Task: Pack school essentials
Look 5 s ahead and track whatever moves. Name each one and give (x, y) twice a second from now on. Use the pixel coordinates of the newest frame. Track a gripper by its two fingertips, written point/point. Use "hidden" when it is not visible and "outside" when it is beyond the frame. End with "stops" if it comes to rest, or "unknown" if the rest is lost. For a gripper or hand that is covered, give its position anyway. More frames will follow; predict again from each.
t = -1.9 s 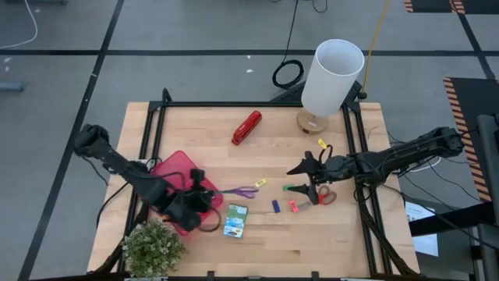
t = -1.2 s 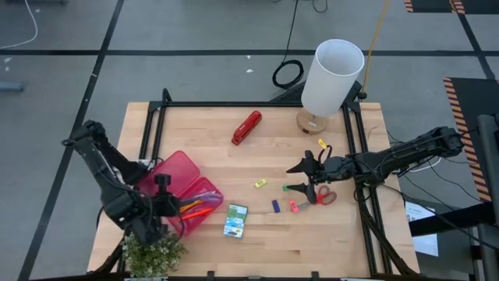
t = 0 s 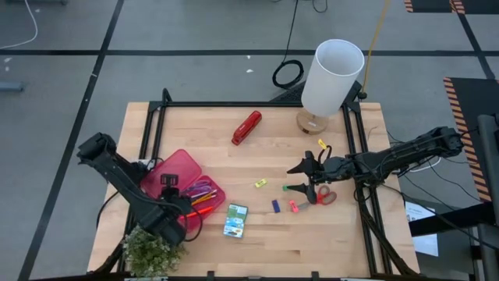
purple scissors: (196, 190) (200, 193) (201, 192) (202, 192) (207, 191) (210, 191) (211, 192) stops
robot's left gripper: (177, 191)/(176, 195) (180, 189)/(179, 197) (186, 193)/(186, 199) (182, 203)/(182, 205) (187, 204)/(187, 204) (195, 202)/(195, 203) (189, 199)/(192, 209) (189, 201)/(190, 205) (191, 202)/(191, 204) (196, 198)/(198, 205) (210, 193)/(212, 201)
robot's right gripper: (287, 186)/(287, 172) (287, 186)/(287, 172) (287, 186)/(287, 173) (287, 186)/(288, 172) (287, 186)/(287, 172) (287, 186)/(287, 172) (287, 186)/(287, 172) (287, 186)/(287, 172) (287, 186)/(287, 172) (288, 186)/(288, 173) (301, 194)/(302, 182)

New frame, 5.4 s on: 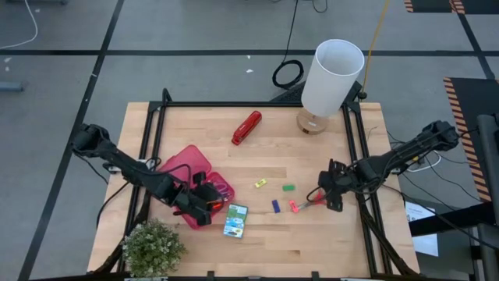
red and grey scissors: (319, 199) (319, 199) (318, 198) (312, 199) (304, 203) (296, 207) (285, 202) (274, 195) (264, 190) (264, 182) (264, 177)
robot's left gripper: (219, 195)/(220, 203) (222, 204)/(222, 212) (224, 205)/(224, 213) (224, 205)/(224, 213) (225, 204)/(225, 213) (235, 201)/(235, 210) (245, 189)/(244, 205) (248, 187)/(247, 201) (245, 185)/(245, 195) (247, 182)/(248, 190) (250, 174)/(252, 181)
robot's right gripper: (323, 196)/(325, 185) (326, 199)/(325, 188) (326, 200)/(324, 193) (327, 201)/(326, 198) (320, 216)/(319, 212) (306, 216)/(305, 212) (290, 209)/(290, 206) (277, 202)/(277, 199) (273, 192)/(273, 188) (273, 187)/(273, 183) (273, 179)/(273, 175)

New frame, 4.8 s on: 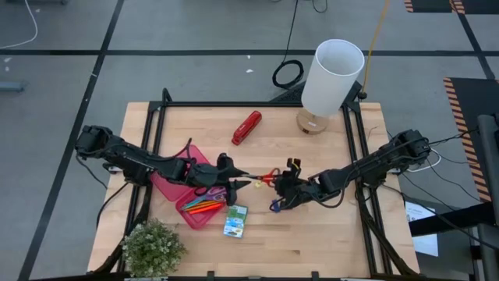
red and grey scissors: (264, 178) (264, 176) (266, 176) (261, 182) (243, 186) (221, 190) (207, 191) stops
robot's left gripper: (248, 175)/(250, 182) (251, 171)/(252, 176) (251, 174)/(251, 174) (246, 180)/(246, 180) (229, 184)/(229, 184) (201, 197)/(201, 197) (193, 194)/(193, 194) (192, 192)/(192, 193) (192, 194)/(191, 203) (192, 203)/(192, 213) (206, 193)/(207, 204)
robot's right gripper: (272, 180)/(273, 177) (273, 177)/(274, 174) (273, 179)/(274, 175) (269, 193)/(271, 178) (270, 202)/(270, 185) (272, 207)/(271, 190) (272, 207)/(271, 190) (272, 207)/(271, 190) (272, 207)/(271, 190) (274, 207)/(273, 190) (282, 210)/(282, 196)

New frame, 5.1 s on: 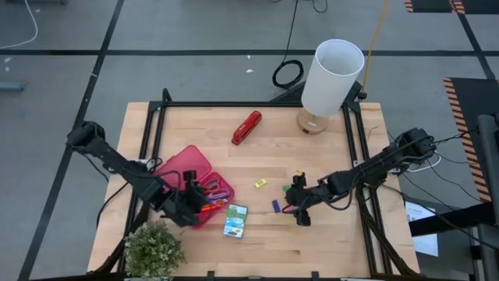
pink eraser: (288, 208) (288, 208) (288, 208) (288, 208) (285, 209) (281, 210) (276, 212) (274, 212) (268, 210) (239, 206) (211, 207)
robot's left gripper: (210, 191)/(210, 201) (222, 183)/(222, 193) (227, 181)/(228, 192) (227, 181)/(228, 192) (237, 188)/(237, 199) (261, 203)/(257, 218) (272, 209)/(270, 216) (273, 213)/(272, 215) (268, 213)/(268, 213) (238, 204)/(237, 204) (209, 206)/(209, 206)
robot's right gripper: (285, 213)/(284, 199) (289, 215)/(286, 204) (291, 211)/(287, 202) (289, 208)/(288, 204) (286, 209)/(285, 205) (276, 211)/(274, 207) (276, 214)/(275, 210) (276, 213)/(274, 209) (275, 212)/(272, 204) (280, 207)/(279, 194) (281, 207)/(280, 194)

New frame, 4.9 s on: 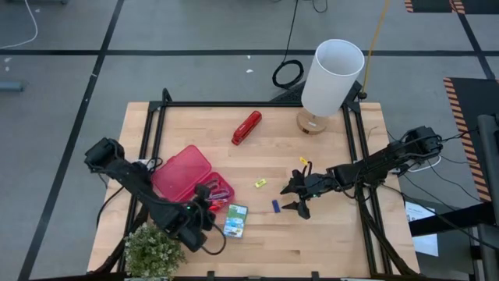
pink eraser: (212, 208) (207, 207) (207, 208) hidden hidden (199, 221) stops
robot's left gripper: (212, 203)/(212, 203) (205, 212)/(205, 213) (205, 210)/(201, 216) (201, 215)/(196, 222) (202, 212)/(199, 218) (222, 193)/(221, 198) (232, 181)/(232, 187) (237, 185)/(237, 191) stops
robot's right gripper: (281, 207)/(280, 194) (281, 207)/(280, 194) (281, 207)/(280, 194) (281, 207)/(280, 194) (280, 206)/(279, 193) (280, 198)/(281, 185) (288, 192)/(289, 181) (290, 190)/(290, 182) (290, 191)/(290, 182) (290, 192)/(290, 186) (288, 192)/(288, 188)

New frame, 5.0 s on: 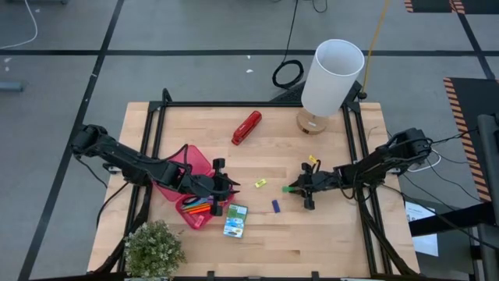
green eraser: (288, 189) (286, 191) (282, 193) (281, 196) (281, 197) (278, 201) (258, 207) (223, 204) (212, 209) hidden hidden
robot's left gripper: (240, 185)/(240, 191) (244, 186)/(243, 195) (257, 188)/(256, 201) (271, 192)/(269, 204) (279, 195)/(277, 202) (279, 200)/(278, 201) (255, 206)/(255, 207) (221, 202)/(220, 203) (209, 209)/(208, 209) (204, 206)/(203, 207) (204, 207)/(202, 209)
robot's right gripper: (288, 192)/(288, 188) (287, 193)/(286, 189) (283, 195)/(283, 191) (283, 198)/(282, 194) (283, 199)/(282, 196) (283, 200)/(281, 194) stops

